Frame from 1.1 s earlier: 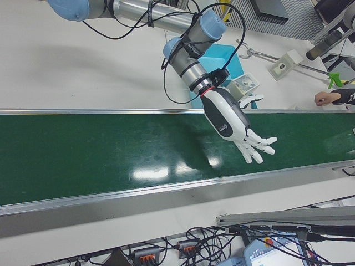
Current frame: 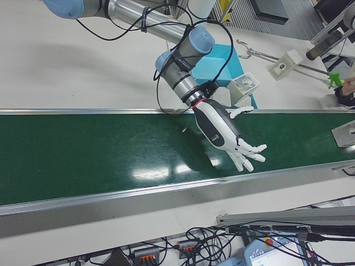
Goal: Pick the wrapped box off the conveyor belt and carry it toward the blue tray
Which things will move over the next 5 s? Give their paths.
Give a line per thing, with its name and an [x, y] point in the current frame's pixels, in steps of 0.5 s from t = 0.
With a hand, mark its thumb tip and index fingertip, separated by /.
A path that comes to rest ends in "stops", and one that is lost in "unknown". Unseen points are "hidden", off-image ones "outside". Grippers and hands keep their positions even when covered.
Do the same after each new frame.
wrapped white box: [354, 131] [348, 131] [341, 131] [332, 131] [322, 132] [307, 133] [296, 133] [284, 134] [274, 134] [263, 131] [252, 127]
white robot hand: [253, 108]/[266, 146] [252, 109]/[265, 147] [250, 110]/[263, 149] [249, 111]/[262, 149] [248, 111]/[261, 150] [248, 111]/[261, 150] [248, 111]/[260, 151] [247, 112]/[259, 152] [246, 111]/[259, 152] [242, 110]/[256, 147] [238, 110]/[253, 141]
human hand: [342, 85]/[344, 80] [324, 75]/[326, 68] [306, 65]/[308, 55] [324, 75]/[328, 68] [343, 85]/[347, 80] outside outside outside outside outside outside

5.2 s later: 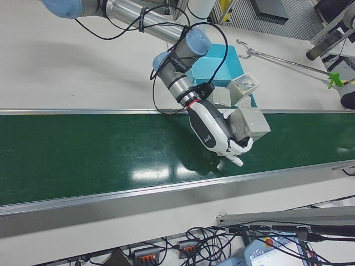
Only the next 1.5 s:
wrapped white box: [248, 125] [250, 98] [251, 71] [258, 73]
white robot hand: [236, 110]/[252, 139] [239, 86]/[255, 110] [243, 62]/[258, 82] [250, 61]/[267, 80]

